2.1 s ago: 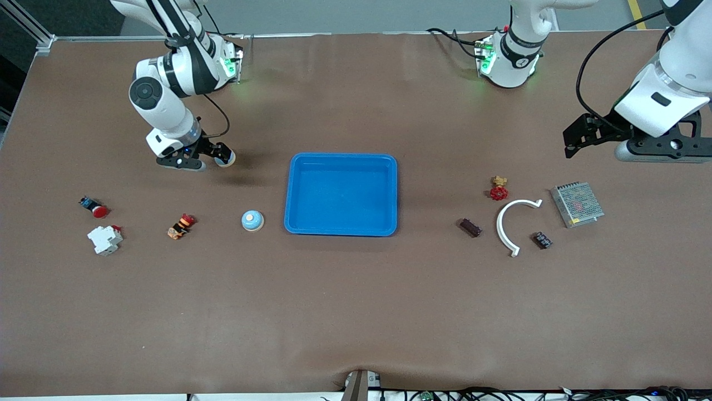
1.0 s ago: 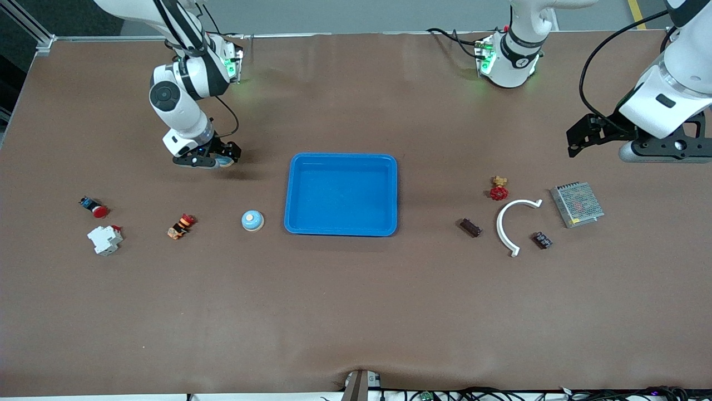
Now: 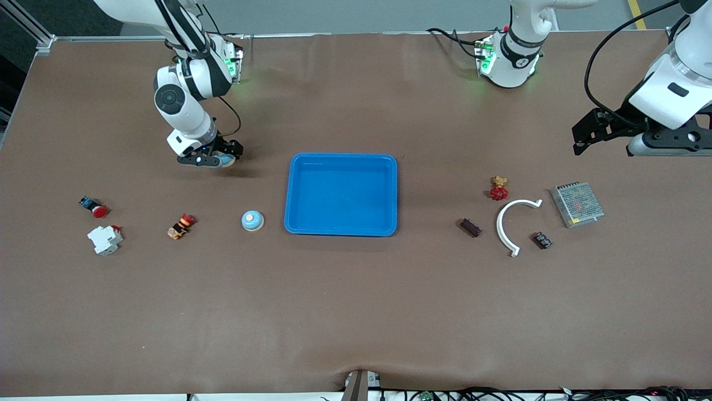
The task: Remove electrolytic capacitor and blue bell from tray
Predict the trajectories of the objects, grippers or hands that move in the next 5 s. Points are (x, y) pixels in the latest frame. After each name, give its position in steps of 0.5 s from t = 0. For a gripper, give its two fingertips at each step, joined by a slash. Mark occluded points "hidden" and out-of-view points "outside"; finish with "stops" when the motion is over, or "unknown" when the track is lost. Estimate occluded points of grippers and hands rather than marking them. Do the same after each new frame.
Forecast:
light blue bell: (225, 158) (224, 163) (223, 169) (218, 183) (217, 197) (219, 206) (221, 209) (221, 209) (221, 209) hidden hidden
robot's right gripper: (212, 155)/(238, 157) (217, 156)/(235, 158) (215, 164)/(234, 166) (208, 180)/(228, 182) (209, 194)/(228, 198) (212, 205)/(231, 209) (212, 208)/(231, 212) (208, 209)/(235, 214) (213, 213)/(241, 222) (240, 208)/(267, 217) (242, 215)/(268, 224)

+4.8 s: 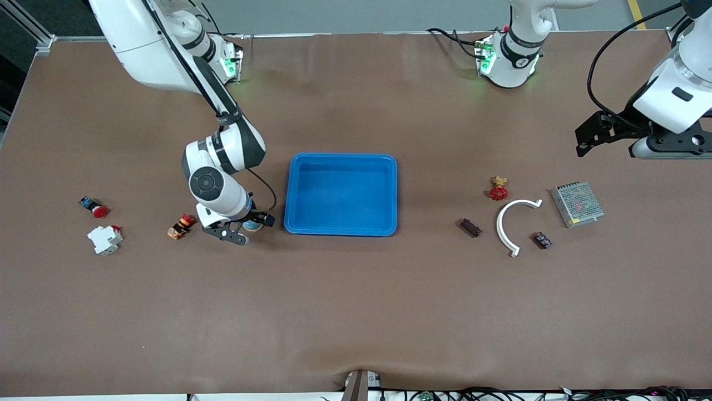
light blue bell: (253, 221) (253, 222) (251, 236) (249, 250) (248, 259) stops
robot's left gripper: (580, 153)/(628, 153) (580, 153)/(628, 153) (580, 153)/(627, 153) (580, 153)/(627, 153) (580, 153)/(628, 153) (578, 150)/(626, 150) (578, 149)/(625, 149) (579, 148)/(626, 148) (586, 148)/(635, 148) (594, 145)/(643, 144) (599, 144)/(648, 143)
robot's right gripper: (242, 214)/(268, 223) (245, 216)/(267, 224) (243, 223)/(261, 230) (240, 243)/(258, 250) (241, 257)/(259, 265) (239, 258)/(263, 269) (232, 255)/(259, 267) (219, 251)/(248, 263) (156, 253)/(188, 262) (122, 251)/(156, 258) (87, 215)/(124, 223)

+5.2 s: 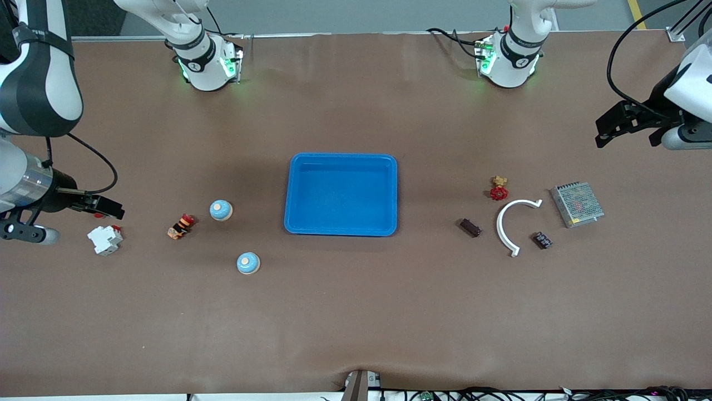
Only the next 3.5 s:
robot's left gripper: (599, 144)/(648, 142) (595, 136)/(644, 135) (595, 128)/(645, 127) (593, 128)/(641, 127) (594, 128)/(642, 127) (596, 127)/(645, 125) (599, 125)/(648, 124) (602, 123)/(652, 122)
robot's right gripper: (84, 208)/(121, 215) (80, 203)/(117, 211) (75, 202)/(111, 211) (79, 192)/(115, 200) (64, 178)/(102, 186) (52, 164)/(93, 172) (66, 157)/(107, 158) (70, 157)/(112, 157)

